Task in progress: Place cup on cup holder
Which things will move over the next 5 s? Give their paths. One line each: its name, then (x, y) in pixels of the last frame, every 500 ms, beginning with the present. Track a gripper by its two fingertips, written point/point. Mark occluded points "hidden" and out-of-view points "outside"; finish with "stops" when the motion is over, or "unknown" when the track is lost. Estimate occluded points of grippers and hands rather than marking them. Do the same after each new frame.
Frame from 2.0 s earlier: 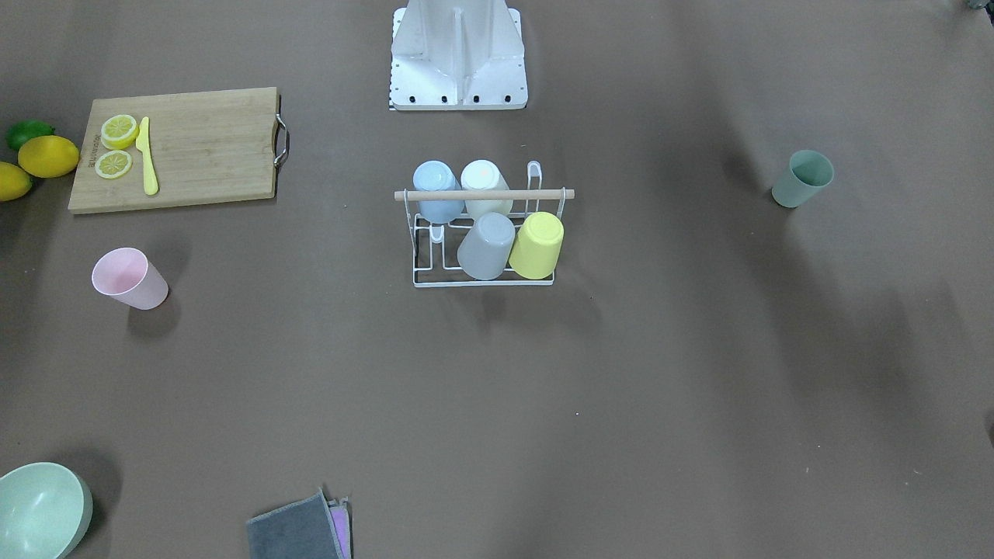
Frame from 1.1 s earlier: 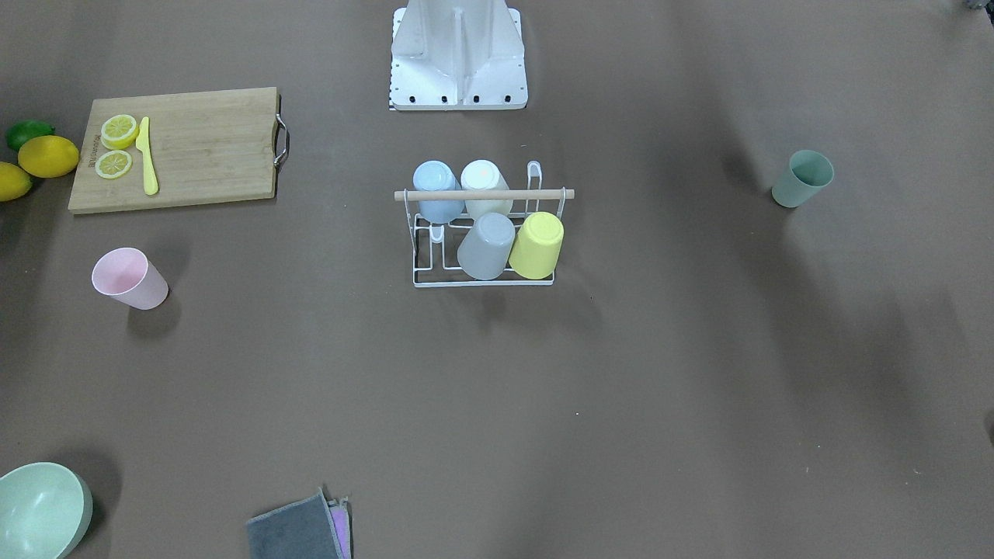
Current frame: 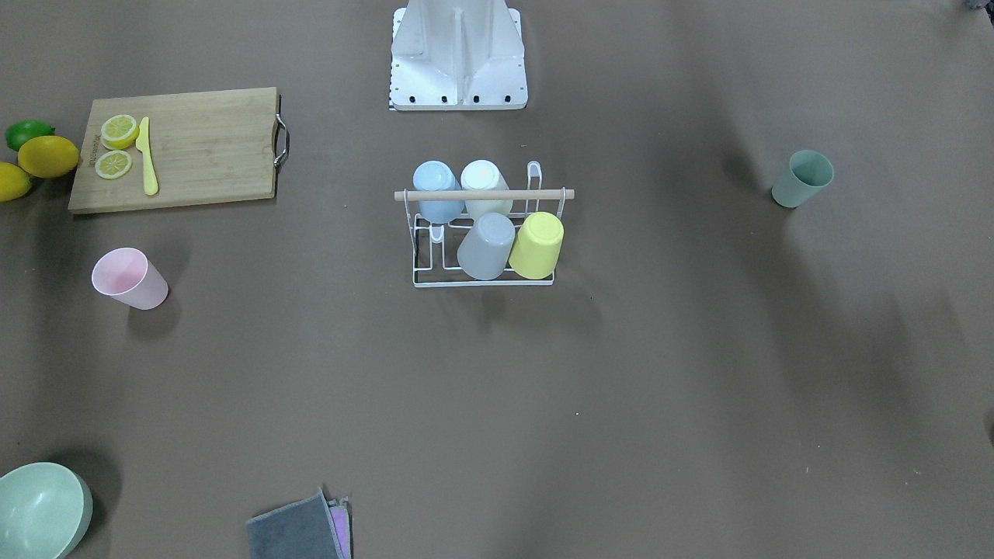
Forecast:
robot's right gripper: outside (26, 321)/outside (84, 313)/(19, 316) (92, 319)/(27, 320) (120, 322)/(55, 320) (149, 313)/(89, 313) (161, 306)/(103, 310) (156, 305)/(99, 310) (148, 306)/(91, 313) (149, 303)/(93, 310) (156, 300)/(102, 306)

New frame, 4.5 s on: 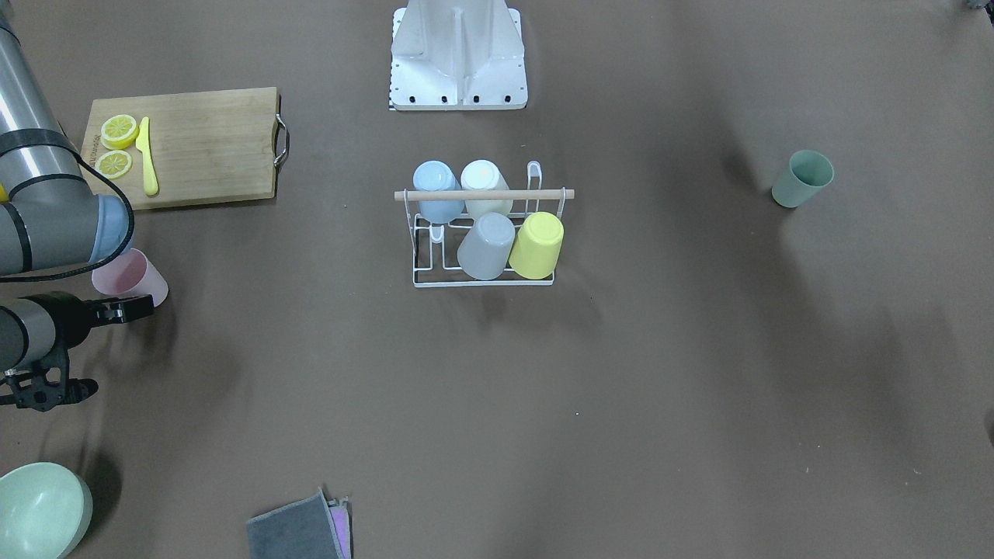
pink cup: (131, 278) (131, 278) (131, 278) (131, 278) (131, 278) (131, 278) (131, 278) (124, 278) (115, 279) (114, 274) (112, 265)
robot's left gripper: outside outside outside outside outside/(981, 272) (988, 255)/(927, 270) (928, 254)/(868, 261) (909, 237)/(850, 236) (875, 233)/(818, 229) (843, 228)/(789, 223) (828, 220)/(776, 214)
robot's right gripper: (149, 303)/(93, 310) (157, 300)/(103, 306) (162, 299)/(109, 304) (168, 298)/(115, 303) (169, 293)/(120, 297) (168, 289)/(125, 291) (169, 289)/(128, 291) (156, 292)/(116, 299) (146, 292)/(112, 303) (162, 271)/(138, 285) (121, 276)/(107, 292)

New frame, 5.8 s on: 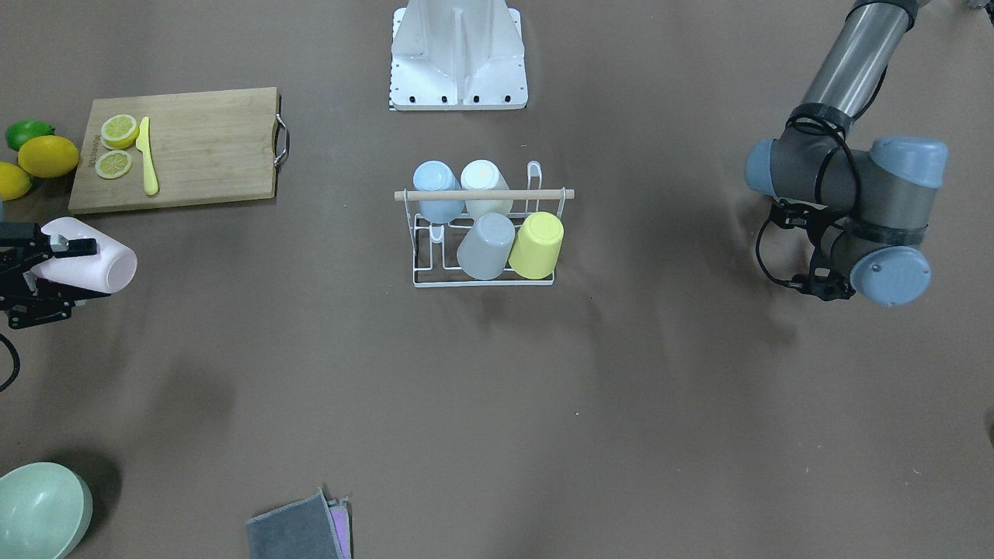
pink cup: (85, 258) (161, 258) (206, 240) (247, 220) (305, 209) (365, 201) (399, 201) (417, 207) (430, 217) (435, 233) (439, 247)
robot's left gripper: (824, 207)/(774, 202) (816, 203)/(766, 199) (809, 199)/(760, 196) (806, 196)/(758, 194) (810, 191)/(761, 188) (812, 186)/(765, 184) (805, 181)/(770, 181) (803, 181)/(768, 181) (803, 181)/(767, 181) (805, 184)/(769, 185) (832, 195)/(795, 197)
robot's right gripper: (101, 249)/(113, 287) (169, 230)/(193, 283) (214, 200)/(243, 255) (256, 176)/(284, 227) (319, 164)/(345, 208) (374, 160)/(401, 198) (395, 171)/(421, 208) (414, 183)/(437, 218) (431, 170)/(455, 203) (432, 167)/(456, 199) (419, 167)/(451, 212)

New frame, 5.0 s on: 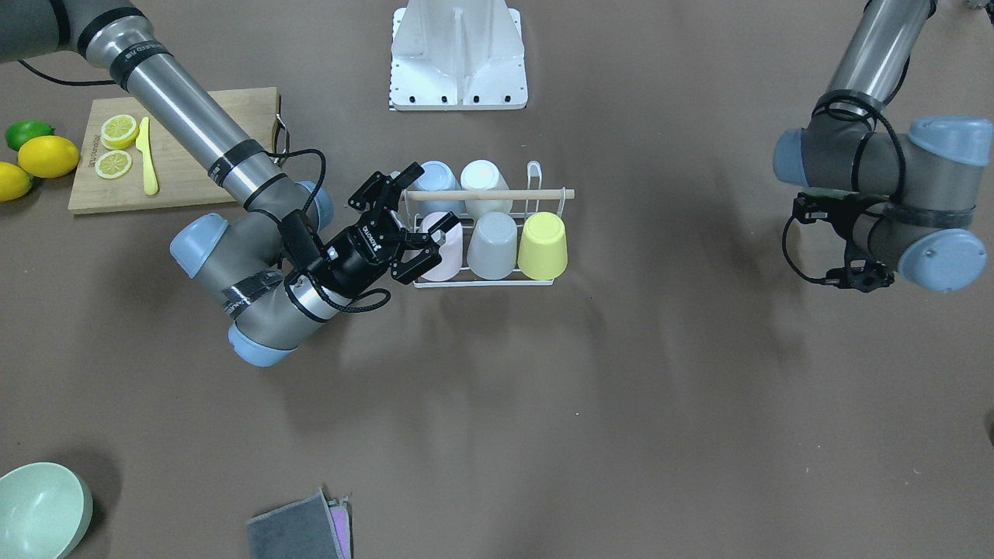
green cup: hidden (882, 217) (919, 269) (962, 329) (991, 370) hidden hidden (966, 289) (843, 253) (709, 214) (587, 177)
robot's left gripper: (830, 193)/(793, 196) (868, 218)/(829, 220) (914, 267)/(873, 268) (963, 333)/(920, 338) outside/(992, 397) outside outside outside (882, 262)/(828, 216) (700, 231)/(652, 190) (608, 202)/(566, 167)
robot's right gripper: (420, 166)/(453, 210) (387, 182)/(418, 231) (289, 162)/(327, 224) (186, 108)/(232, 175) (128, 39)/(180, 109) (136, 33)/(181, 95) (132, 55)/(150, 108) (116, 95)/(109, 136) (69, 129)/(39, 159) outside outside

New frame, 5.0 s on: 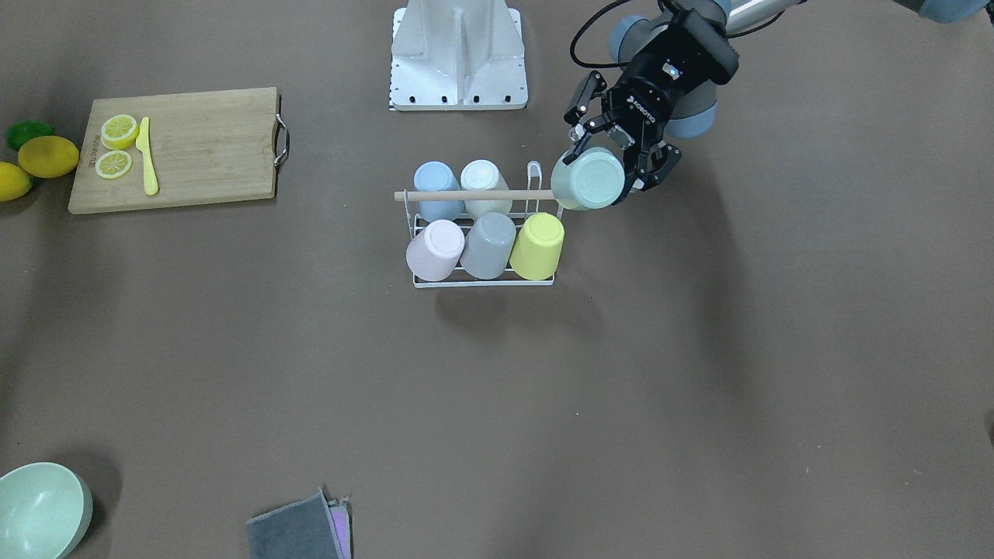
green cup: (589, 179) (571, 166) (554, 153) (547, 151) (544, 154) (542, 157) (542, 159) (542, 162) (538, 173) (534, 180) (534, 180)
robot's left gripper: (613, 204)/(571, 169) (576, 172)/(537, 139) (566, 164)/(529, 133) (572, 183)/(536, 154) (564, 180)/(528, 150) (554, 176)/(519, 146) (555, 182)/(521, 153) (556, 184)/(521, 156) (566, 185)/(519, 149) (586, 194)/(535, 156) (674, 258)/(609, 227)

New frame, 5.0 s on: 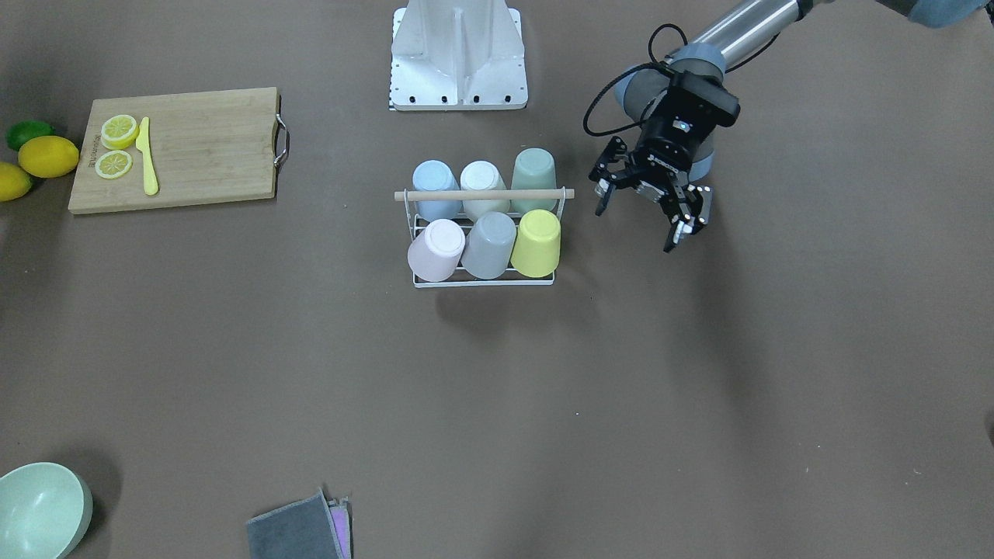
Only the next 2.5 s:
robot's left gripper: (663, 249)/(600, 217) (786, 351)/(710, 329) (895, 408)/(815, 401) outside/(918, 400) outside outside

